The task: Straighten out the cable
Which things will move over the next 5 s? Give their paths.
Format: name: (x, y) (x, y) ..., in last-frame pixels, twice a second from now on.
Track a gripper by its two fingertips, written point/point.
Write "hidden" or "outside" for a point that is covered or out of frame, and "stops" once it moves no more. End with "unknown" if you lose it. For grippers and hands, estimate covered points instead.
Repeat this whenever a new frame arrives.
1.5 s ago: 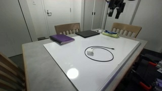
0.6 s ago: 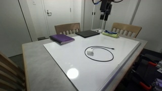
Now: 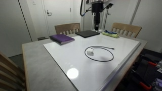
gripper: (95, 29)/(97, 30) (93, 33)/(96, 34) (88, 39)/(95, 41) (88, 41)/(97, 43) (85, 42)/(96, 44) (87, 43)/(99, 44) (82, 42)/(93, 44) (84, 43)/(95, 45) (87, 47)/(97, 48) (86, 47)/(97, 49) (86, 50)/(96, 52)

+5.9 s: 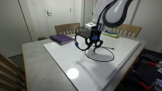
white power adapter: (91, 50) (95, 43) (100, 38) (102, 36) (108, 36) (113, 38) (118, 38) (121, 39) (123, 40) stops
black cable: (100, 53) (100, 51) (102, 50) (103, 49) (105, 49) (106, 49) (107, 50) (107, 50) stops
gripper: (88, 49)/(94, 51) (93, 43)/(97, 44) (98, 37)/(101, 39) (101, 36)/(104, 38) (106, 36)/(107, 38) (113, 37)/(112, 39) (118, 38)/(116, 39) (122, 39)/(119, 40) (125, 40)/(121, 41) (126, 40)/(121, 41) (123, 37)/(118, 39)

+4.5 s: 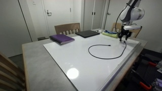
gripper: (126, 40)/(121, 41) (123, 36)/(117, 38) (112, 37)/(108, 40) (109, 38)/(107, 41) (103, 39)/(102, 42) (101, 39)/(104, 43) (100, 40)/(103, 44) (100, 42)/(102, 47) (101, 44)/(102, 47) (100, 46)/(101, 46) (97, 44)/(97, 44)

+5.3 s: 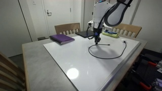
black cable: (107, 51) (107, 51) (107, 51) (106, 51) (106, 51) (104, 52) (103, 53) (103, 55) (102, 56) (102, 58) (102, 59)
gripper: (96, 42)/(96, 44) (96, 41)/(98, 45) (97, 43)/(98, 45) (98, 45)/(98, 45) (96, 45)/(96, 45) (90, 46)/(90, 46) (89, 46)/(89, 47) (84, 50)/(84, 50) (83, 51)/(84, 51) (79, 54)/(79, 54) (78, 55)/(78, 55)

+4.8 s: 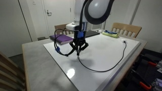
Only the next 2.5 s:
black cable: (102, 59) (100, 59) (98, 59) (95, 60) (92, 64) (88, 67)
gripper: (78, 55)/(78, 55) (76, 55)/(76, 55) (68, 59)/(69, 59) (68, 59)/(68, 59) (62, 64)/(63, 63) (56, 73)/(57, 72)

